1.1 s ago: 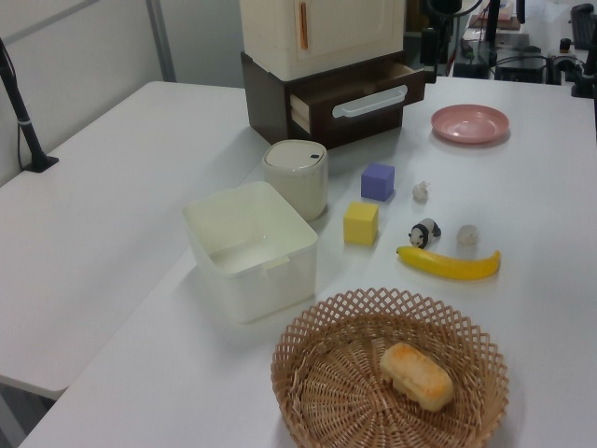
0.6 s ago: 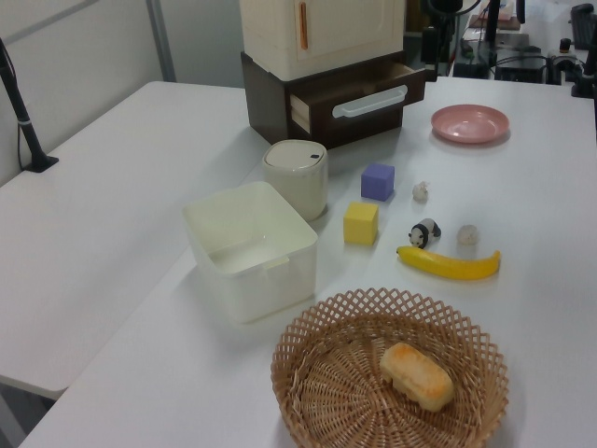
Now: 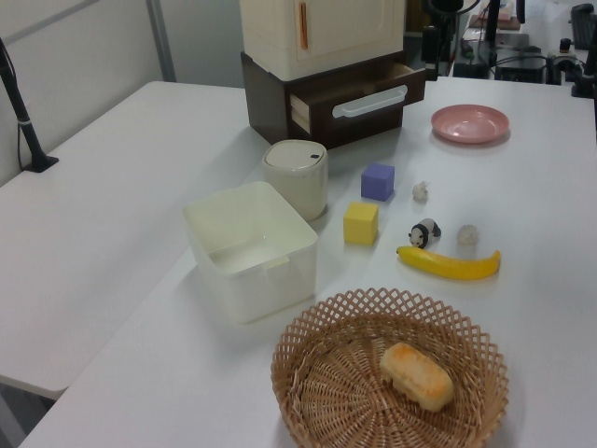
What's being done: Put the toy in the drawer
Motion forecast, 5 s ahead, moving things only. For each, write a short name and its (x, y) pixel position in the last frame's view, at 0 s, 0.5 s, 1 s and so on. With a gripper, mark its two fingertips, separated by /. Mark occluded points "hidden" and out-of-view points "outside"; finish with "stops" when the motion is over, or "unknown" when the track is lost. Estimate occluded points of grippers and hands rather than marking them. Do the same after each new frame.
black and white panda toy: (424, 232) (424, 232) (424, 232) (424, 232) (424, 232) (424, 232) (424, 232) (423, 232) (411, 219) (386, 162) (368, 104)
gripper: (443, 62)/(431, 80) (443, 64)/(431, 82) (444, 73)/(433, 92) (457, 92)/(449, 112) (447, 124)/(448, 146) (427, 171)/(442, 196) (421, 209)/(442, 230) (416, 228)/(430, 242) (405, 219)/(415, 230) (375, 159)/(383, 171) (364, 91)/(370, 104)

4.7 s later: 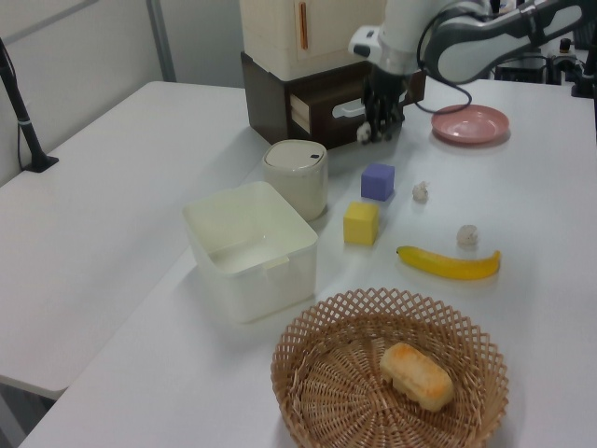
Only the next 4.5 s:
black and white panda toy: (374, 133) (364, 83) (360, 65) (323, 85) (308, 94) stops
gripper: (368, 129)/(376, 141) (361, 74)/(367, 87) (355, 59)/(360, 73) (354, 47)/(363, 76) (344, 48)/(346, 78) (360, 63)/(356, 88) (395, 74)/(389, 97) (432, 56)/(424, 76) (440, 49)/(431, 69) (441, 50)/(432, 69)

